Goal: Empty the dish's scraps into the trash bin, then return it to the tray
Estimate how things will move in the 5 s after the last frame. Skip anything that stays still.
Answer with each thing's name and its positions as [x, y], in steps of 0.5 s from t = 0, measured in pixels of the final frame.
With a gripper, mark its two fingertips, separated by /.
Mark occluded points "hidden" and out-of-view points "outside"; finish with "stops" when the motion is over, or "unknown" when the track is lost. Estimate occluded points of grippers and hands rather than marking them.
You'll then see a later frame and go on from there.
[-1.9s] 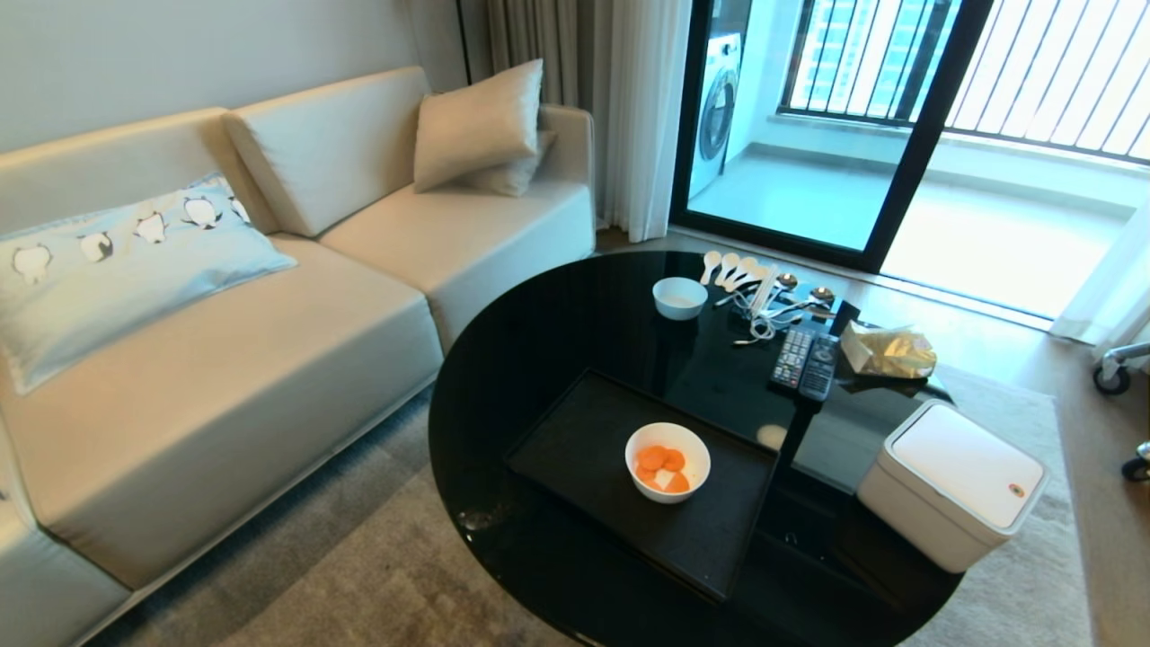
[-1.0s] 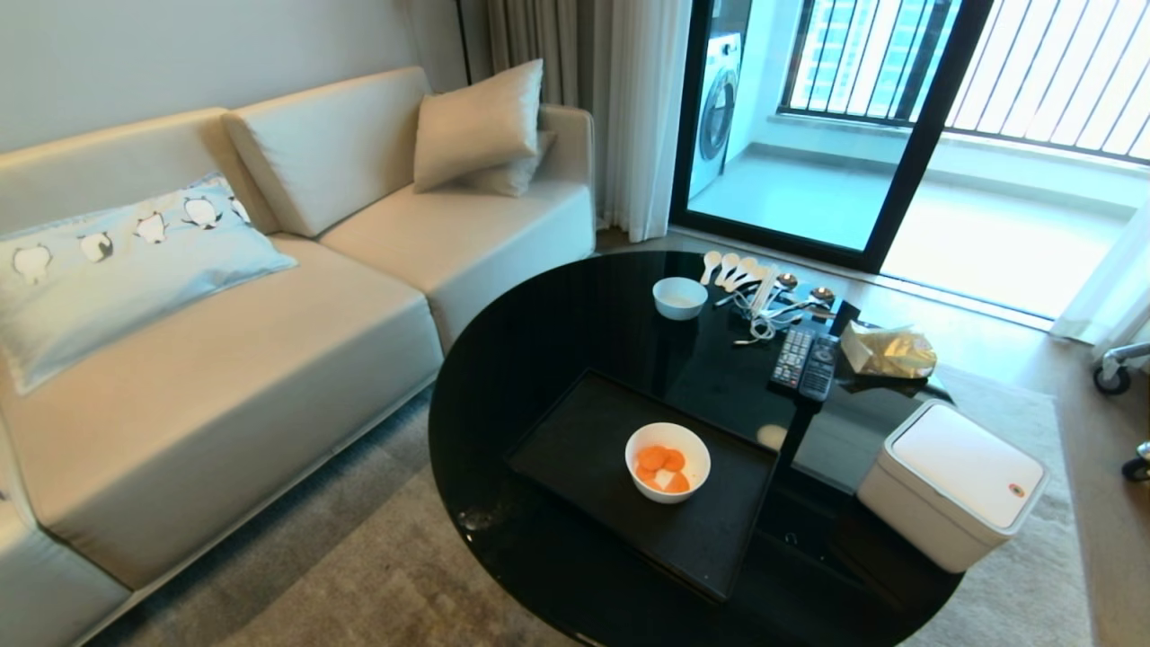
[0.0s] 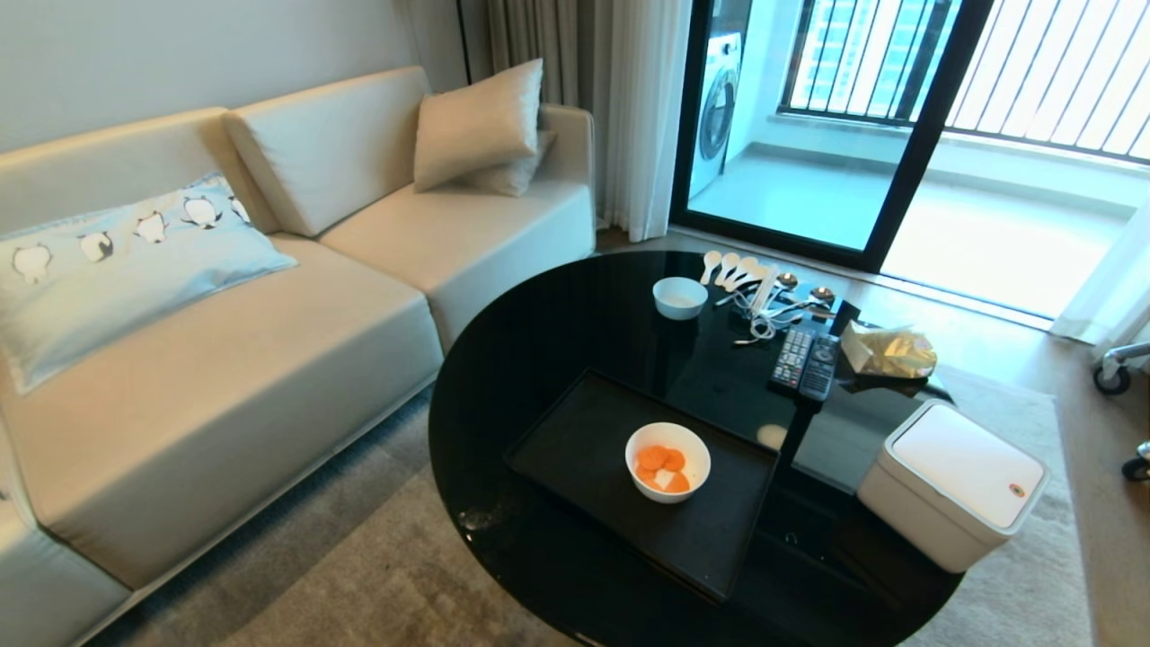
robot's right gripper: [1147, 426]/[1148, 424] [895, 414]/[896, 412] [756, 436]/[758, 435] [662, 409]/[663, 408] [665, 406]/[667, 405] [700, 402]/[701, 401] [708, 410]/[737, 406] [708, 426]/[764, 419] [704, 450]/[768, 441] [699, 465]/[766, 457] [691, 477]/[760, 469]

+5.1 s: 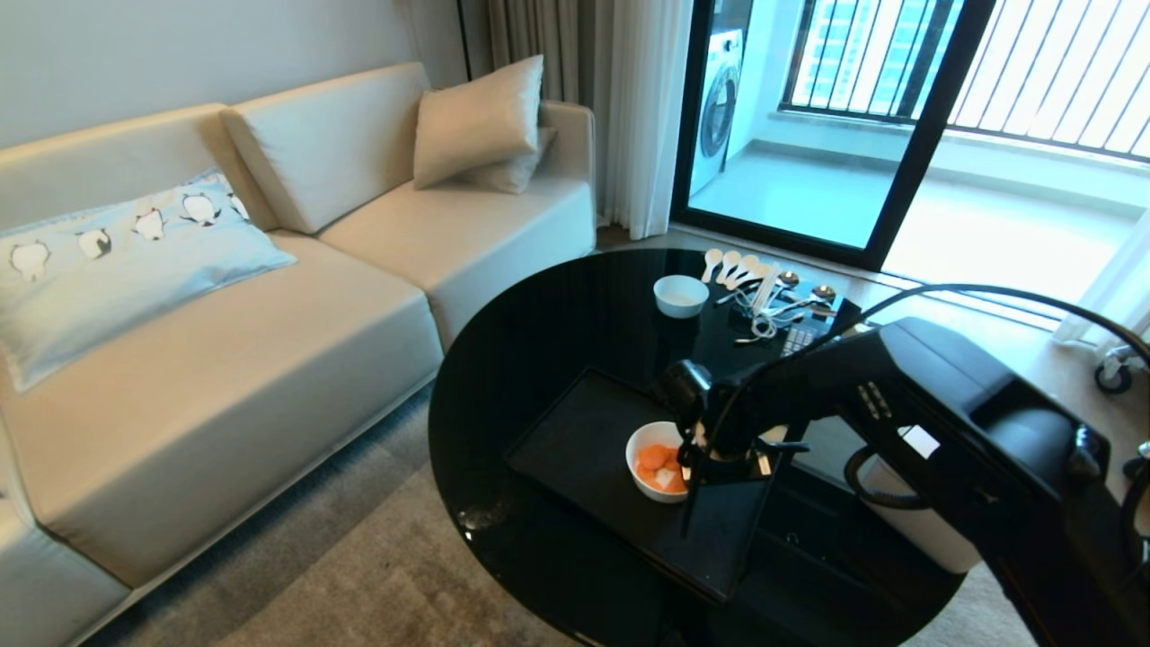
white bowl: [667, 462] [677, 464] [674, 467] [682, 482] [735, 474] [816, 492] [900, 513] [978, 551] [1049, 607] [1064, 619] [1057, 614]
carrot slices and food scraps: [661, 469] [672, 471] [668, 473] [684, 493] [735, 482] [810, 500] [889, 523] [961, 561] [1025, 615] stops
robot's right gripper: [695, 477]/[752, 470] [709, 480]/[716, 479] [707, 483]/[713, 483] [724, 477]/[727, 477] [779, 474]/[782, 474] [845, 475]/[849, 476] [943, 512]/[948, 514] [1055, 580]/[1061, 583] outside outside outside

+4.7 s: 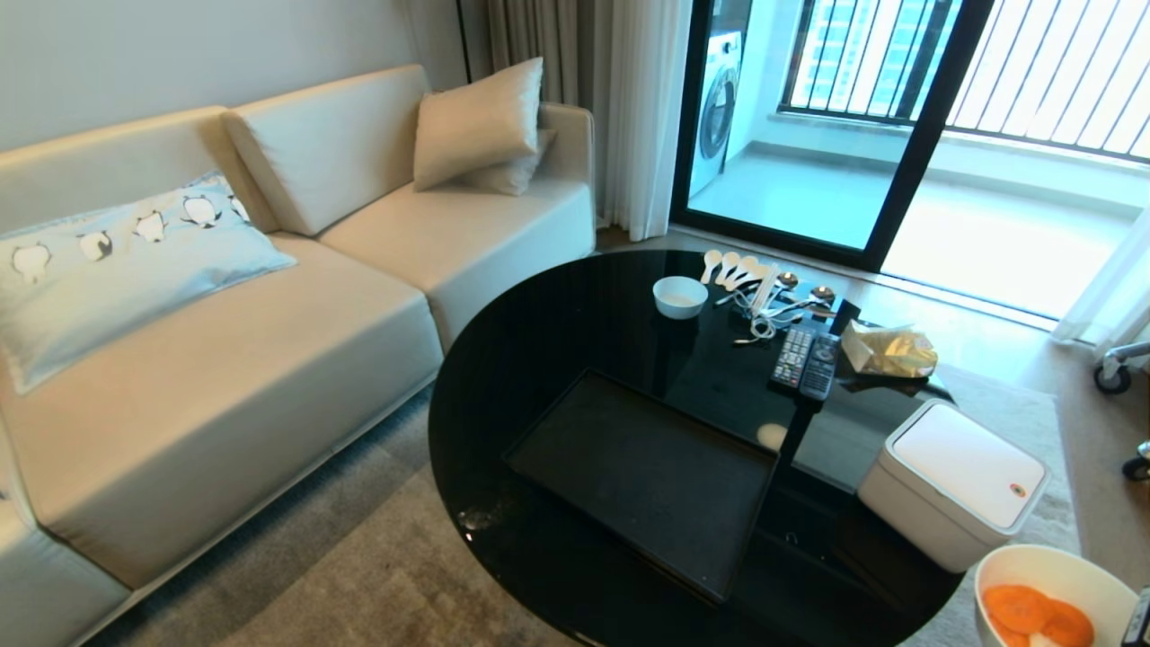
white bowl: [1064, 618] [1054, 611] [1047, 611] [1041, 611] [1037, 608] [1036, 604] [1042, 600] [1049, 601] stops
carrot slices and food scraps: [1037, 624] [1028, 619] [1024, 618] [1019, 618] [1016, 615] [1014, 611] [1018, 607] [1024, 609] stops

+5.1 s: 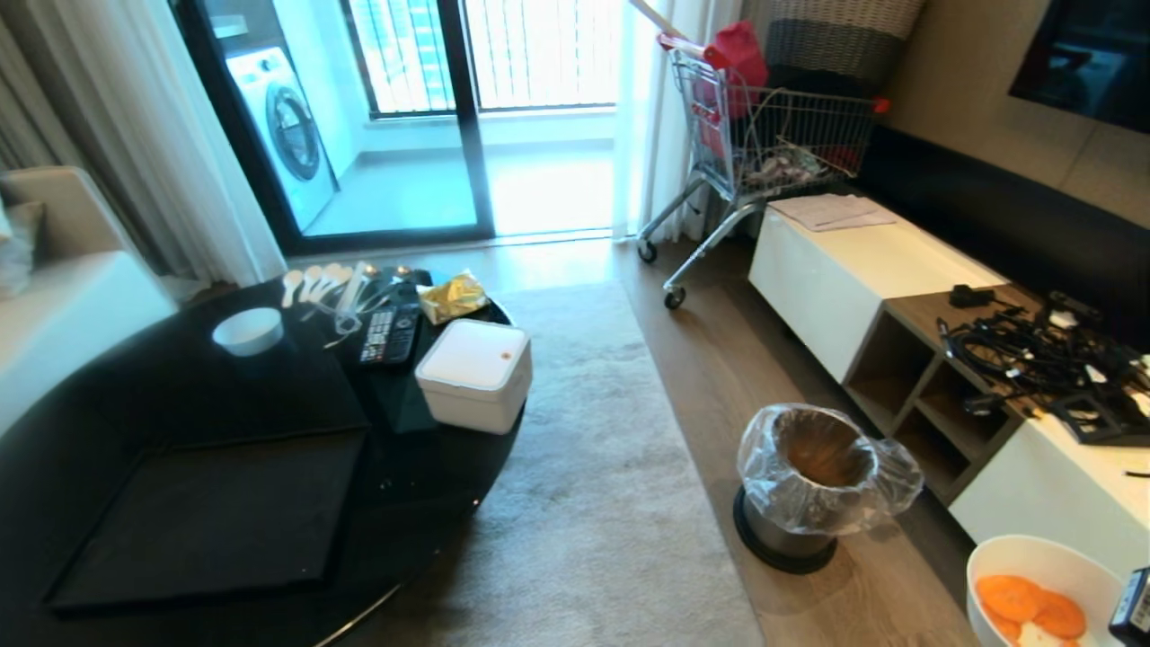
white bowl: [1055, 607] [1055, 607] [1045, 596] [1034, 585] [1027, 582] [1021, 581] [1017, 580] [1017, 580] [1017, 580] [1017, 580] [1010, 573]
carrot slices and food scraps: [1031, 615] [1031, 615] [1024, 606] [1015, 597] [1009, 594] [1004, 594] [1001, 593] [1001, 593] [1001, 593] [1001, 593] [994, 586]
robot's right gripper: outside outside [1112, 641]/[1118, 645] [1098, 630]/[1105, 634] [1091, 623]/[1098, 627] [1084, 624]/[1090, 627] [1084, 624]/[1090, 627] [1086, 625]/[1092, 629] [1086, 625]/[1092, 629] [1085, 623]/[1091, 627] [1077, 616]/[1083, 620]

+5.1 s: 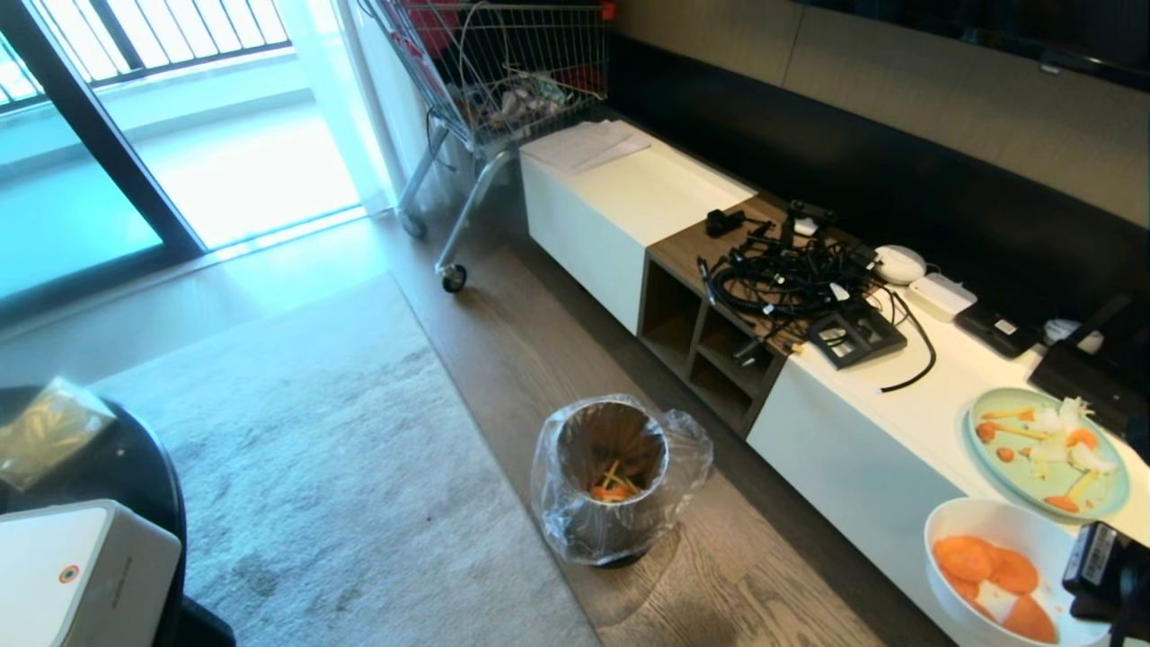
white bowl: [1008, 571] [992, 510] [972, 476] [951, 449] [917, 425] [848, 414] [774, 372] [735, 315] [703, 262] [688, 240] [687, 232]
carrot slices and food scraps: [992, 584] [968, 518] [946, 484] [925, 458] [890, 436] [823, 421] [759, 373] [728, 309] [700, 250] [680, 243] [677, 250]
robot's right gripper: [1073, 611]/[1079, 615] [1051, 554]/[1057, 557] [1002, 490]/[1007, 493] [993, 477]/[998, 480] [963, 451]/[968, 453] [891, 411]/[896, 411] [810, 350]/[814, 348] [773, 272]/[777, 270] [745, 217]/[749, 214] [729, 194]/[733, 191] [738, 184]/[742, 181]

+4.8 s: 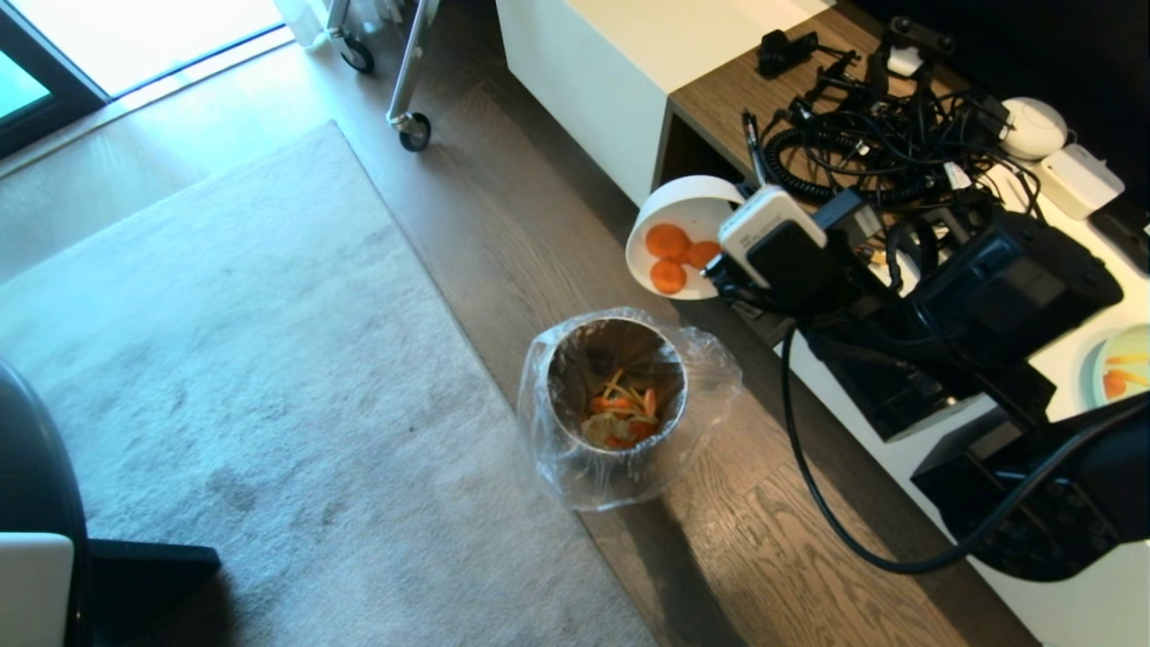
white bowl: [690, 237] [682, 224] [671, 180] [660, 133] [666, 105] [675, 68] [681, 28] [669, 12] [661, 1] [667, 16] [727, 196]
carrot slices and food scraps: [679, 255] [674, 243] [657, 204] [638, 163] [638, 151] [648, 125] [655, 120] [634, 288] [618, 412] stops
robot's right gripper: [735, 194]/[739, 191] [731, 181]/[735, 177] [703, 149]/[708, 145] [705, 76]/[711, 71] [715, 41]/[721, 35] [733, 1]/outside outside outside outside outside [766, 167]/[771, 163]

